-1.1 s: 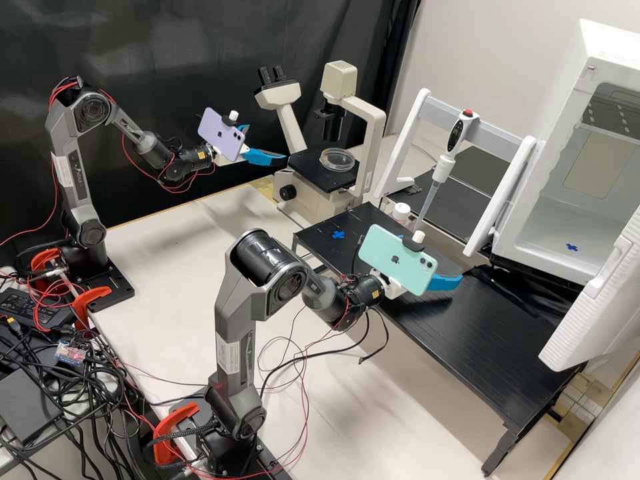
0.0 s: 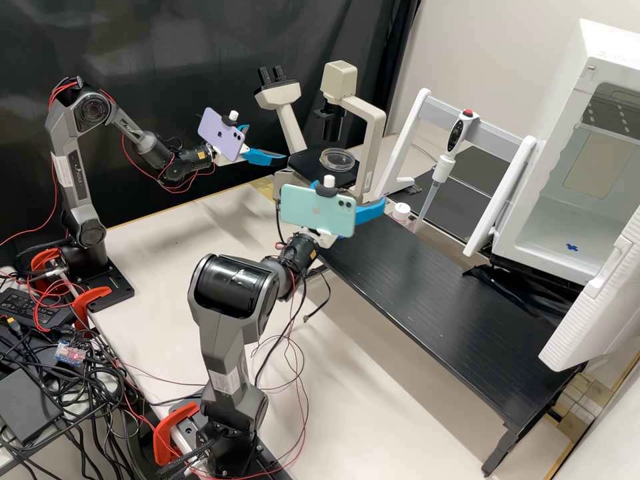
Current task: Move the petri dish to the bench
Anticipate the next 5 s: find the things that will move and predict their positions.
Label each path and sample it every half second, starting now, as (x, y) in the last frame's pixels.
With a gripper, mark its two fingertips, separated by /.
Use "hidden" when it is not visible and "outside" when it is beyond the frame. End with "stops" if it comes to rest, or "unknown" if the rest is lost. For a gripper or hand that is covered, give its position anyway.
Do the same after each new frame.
clear petri dish: (337, 160) (337, 160) (337, 160) (337, 160) (337, 160) (337, 160) (337, 160) (337, 160) (336, 162) (330, 170) (336, 182)
robot's right gripper: (386, 206)/(327, 187) (343, 150)/(285, 146) (339, 138)/(285, 136) (350, 157)/(300, 151) (352, 165)/(304, 153) (345, 171)/(321, 164) (345, 173)/(321, 166) (346, 175)/(322, 167) (346, 176)/(321, 168) (336, 175)/(309, 169) (349, 181)/(320, 171)

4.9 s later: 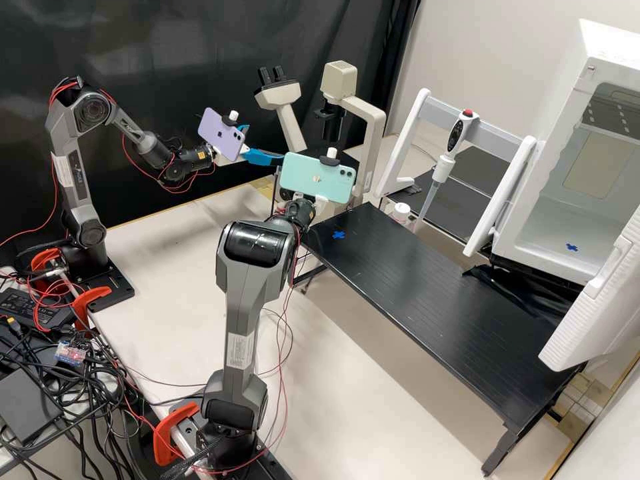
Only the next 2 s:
clear petri dish: (336, 177) (337, 204) (338, 226) stops
robot's right gripper: (343, 177)/(314, 168) (357, 213)/(328, 203) (354, 231)/(324, 221) (366, 240)/(310, 221) (370, 215)/(307, 198)

